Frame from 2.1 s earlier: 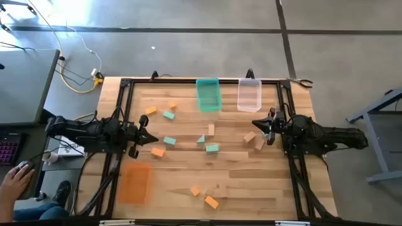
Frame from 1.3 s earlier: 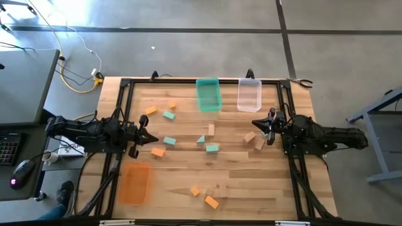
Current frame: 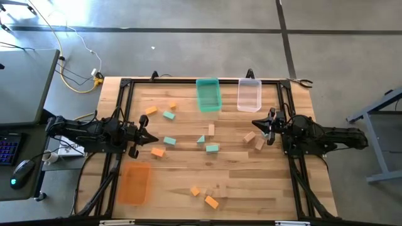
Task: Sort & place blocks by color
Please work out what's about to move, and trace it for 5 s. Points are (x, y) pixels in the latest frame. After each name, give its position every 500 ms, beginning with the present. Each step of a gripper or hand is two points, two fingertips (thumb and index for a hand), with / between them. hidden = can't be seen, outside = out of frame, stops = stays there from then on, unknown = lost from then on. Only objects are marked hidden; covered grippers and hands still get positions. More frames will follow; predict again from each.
robot's left gripper: (159, 141)/(159, 141) (159, 141)/(159, 141) (158, 141)/(158, 141) (158, 141)/(158, 141) (160, 136)/(160, 136) stops
robot's right gripper: (252, 122)/(252, 122) (252, 122)/(252, 122) (252, 121)/(252, 121) (252, 122)/(252, 122) (253, 119)/(253, 119) (260, 117)/(261, 111) (254, 119)/(256, 109) (251, 131)/(250, 122) (249, 141)/(247, 132) (250, 142)/(247, 134) (250, 142)/(248, 136)

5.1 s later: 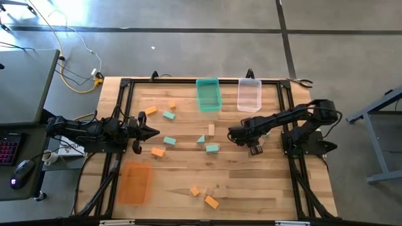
natural wooden block: hidden hidden hidden hidden (249, 89) (246, 97) stops
robot's left gripper: (160, 133)/(160, 133) (160, 131)/(160, 134) (158, 119)/(159, 126) (155, 111)/(157, 120) (168, 119)/(169, 128) (175, 128)/(175, 136) (173, 132)/(172, 140) (172, 137)/(170, 145) (172, 139)/(170, 146) (173, 140)/(172, 143) (169, 143)/(169, 147)
robot's right gripper: (249, 141)/(248, 137) (243, 134)/(242, 130) (236, 95)/(238, 91) (243, 79)/(246, 76) (246, 88)/(249, 85) (246, 95)/(248, 93) (246, 96)/(251, 91) (250, 91)/(254, 87) (251, 87)/(255, 82) (249, 88)/(253, 83) (243, 97)/(247, 92)

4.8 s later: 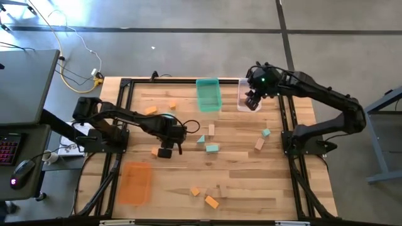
robot's left gripper: (172, 140)/(171, 144) (161, 151)/(160, 156) (144, 169)/(144, 174) (141, 178)/(141, 182) (139, 172)/(140, 178) (138, 174)/(139, 183) (139, 175)/(140, 184) (145, 178)/(145, 187) stops
robot's right gripper: (245, 93)/(249, 88) (240, 102)/(243, 96) (235, 110)/(238, 105) (231, 132)/(233, 126) (225, 160)/(227, 153) (215, 177)/(215, 170) (207, 187)/(206, 179) (210, 191)/(209, 182) (207, 199)/(207, 190) (212, 203)/(213, 196) (211, 207)/(213, 197)

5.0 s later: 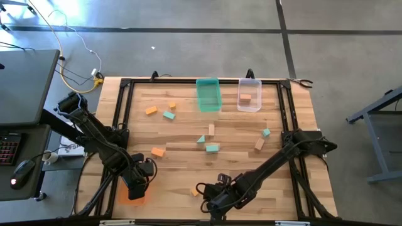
orange block: hidden hidden hidden hidden hidden hidden hidden (212, 78) (209, 86) (208, 92) (208, 95)
robot's left gripper: (145, 177)/(145, 187) (146, 177)/(146, 186) (146, 177)/(146, 186) (146, 177)/(146, 186) (150, 173)/(150, 182) (160, 159)/(161, 168) (165, 134)/(167, 143) (165, 112)/(168, 120) (167, 110)/(169, 118) (166, 107)/(168, 115) (167, 113)/(167, 120)
robot's right gripper: (211, 207)/(213, 197) (211, 209)/(214, 198) (212, 209)/(215, 199) (213, 207)/(214, 202) (208, 189)/(209, 184) (206, 131)/(208, 126) (209, 97)/(211, 93) (212, 83)/(214, 79) (210, 90)/(212, 87) (209, 97)/(210, 94) (209, 98)/(211, 93)

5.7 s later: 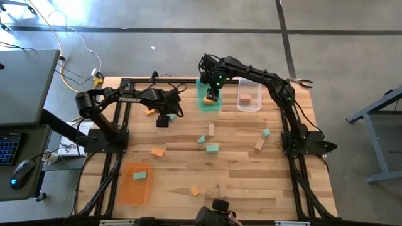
teal block: (168, 116) (169, 116) (169, 117) (170, 117) (161, 129) (149, 144) (138, 159) (132, 167) (132, 176) (133, 185) (134, 190)
robot's left gripper: (168, 109)/(167, 117) (168, 111)/(166, 119) (167, 114)/(167, 117) (170, 115)/(170, 119) (161, 127)/(160, 131) (148, 144)/(148, 148) (135, 158)/(134, 162) (129, 167)/(128, 171) (129, 171)/(128, 176) (131, 171)/(129, 180) (135, 168)/(132, 178)
robot's right gripper: (210, 94)/(211, 88) (208, 90)/(210, 84) (210, 91)/(212, 85) (211, 95)/(213, 88) (213, 104)/(215, 98) (213, 120)/(215, 113) (212, 137)/(214, 129) (212, 152)/(216, 144) (211, 158)/(215, 150) (202, 151)/(206, 143) (186, 133)/(187, 124)

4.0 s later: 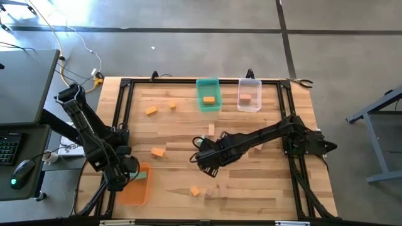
teal block: (132, 176) (133, 185) (134, 190) stops
human hand: outside outside outside outside outside outside (190, 215)/(189, 206) (190, 222)/(189, 215) outside outside (226, 224)/(229, 219)
robot's left gripper: (129, 171)/(128, 176) (131, 171)/(129, 180) (135, 168)/(132, 178) (142, 159)/(140, 169) (145, 152)/(144, 162) (149, 144)/(151, 152) (151, 133)/(155, 141) (152, 128)/(156, 135) (153, 124)/(155, 133) (154, 128)/(154, 138) (155, 131)/(155, 141)
robot's right gripper: (211, 158)/(215, 150) (202, 151)/(206, 143) (186, 133)/(187, 124) (177, 109)/(178, 98) (173, 80)/(175, 69) (172, 69)/(174, 57) (173, 72)/(174, 61) (177, 91)/(176, 81) (186, 99)/(185, 89) (192, 79)/(193, 68) (197, 67)/(199, 55)

